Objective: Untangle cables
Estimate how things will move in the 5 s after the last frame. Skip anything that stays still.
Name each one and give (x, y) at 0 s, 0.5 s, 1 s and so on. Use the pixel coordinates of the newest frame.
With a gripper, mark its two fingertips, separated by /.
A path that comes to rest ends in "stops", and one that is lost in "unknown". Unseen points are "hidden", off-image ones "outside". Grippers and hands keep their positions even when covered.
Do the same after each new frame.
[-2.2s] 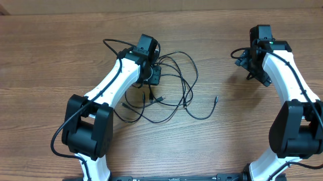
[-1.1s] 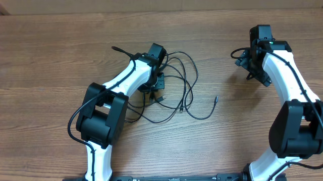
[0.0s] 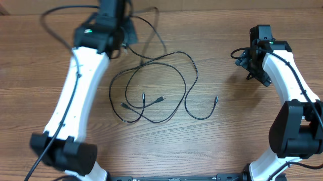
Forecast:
short black cable: (144, 36) (104, 44) (65, 51) (63, 63) (61, 75) (60, 82) (60, 83) (60, 83) (60, 84) (42, 92) (37, 96)
robot's left gripper: (119, 33)/(119, 33) (58, 38)/(58, 37) (44, 54)/(45, 54) (45, 71)/(45, 70) (43, 77)/(49, 70) (56, 81)/(58, 78) (76, 85)/(85, 78) (81, 89)/(88, 85) (78, 85)/(81, 83) (58, 93)/(61, 91) (56, 92)/(58, 90)

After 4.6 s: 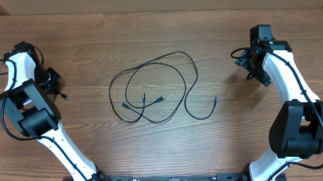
robot's left gripper: (56, 94)/(59, 92) (51, 86)/(54, 84) (70, 70)/(70, 70) (108, 69)/(108, 69) (124, 91)/(124, 91) (129, 94)/(129, 94) (129, 99)/(133, 98) (134, 102)/(141, 100) (142, 106)/(151, 107) (145, 103)/(145, 103) (141, 105)/(146, 107)

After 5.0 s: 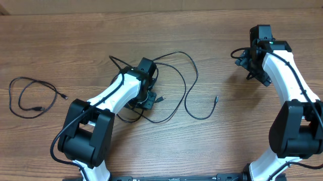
robot's left gripper: (141, 105)/(146, 107) (153, 101)/(156, 104) (153, 103)/(153, 103) (162, 69)/(162, 69) (175, 74)/(175, 74) (180, 88)/(180, 88) (163, 100)/(173, 103) (142, 109)/(153, 113) (127, 127)/(137, 132) (117, 117)/(117, 117) (115, 107)/(118, 106)

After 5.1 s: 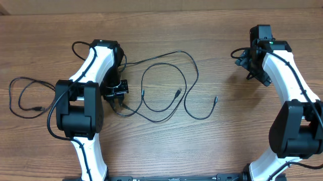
black USB cable with black plugs: (157, 94) (157, 94) (157, 94) (157, 94) (157, 94) (157, 94) (158, 94) (158, 92) (158, 90) (158, 87) (160, 87)
robot's left gripper: (116, 106)/(120, 106) (105, 107)/(117, 104) (113, 110)/(113, 109) (108, 79)/(108, 78) (101, 88)/(113, 82) (118, 109)/(129, 103) (128, 108)/(132, 105) (132, 95)/(133, 94) (135, 75)/(135, 75) (131, 71)/(131, 71) (130, 69)/(130, 69)

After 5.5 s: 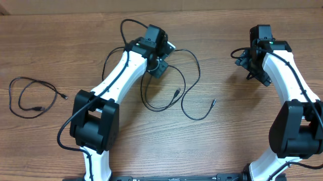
robot's left gripper: (157, 68)/(158, 68) (162, 70)/(162, 70) (157, 74)/(157, 74) (156, 71)/(163, 81) (168, 85)/(173, 93) (171, 100)/(173, 104) (169, 101)/(172, 106) (161, 104)/(162, 104) (153, 100)/(157, 107) (165, 96)/(172, 108) (173, 96)/(174, 98)

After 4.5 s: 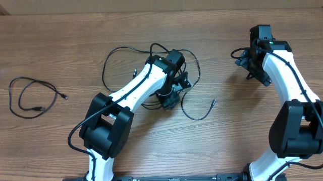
black USB cable with black plugs: (161, 87) (161, 87) (161, 87) (160, 86) (158, 86) (158, 86) (158, 85) (158, 86) (156, 85) (141, 67) (128, 53)
robot's left gripper: (165, 96)/(172, 108) (173, 96)/(174, 98) (166, 95)/(172, 100) (168, 96)/(173, 101) (164, 99)/(166, 101) (164, 95)/(168, 98) (165, 97)/(168, 98) (166, 97)/(169, 98) (172, 101)/(172, 101) (171, 58)/(171, 58) (109, 35)/(109, 35)

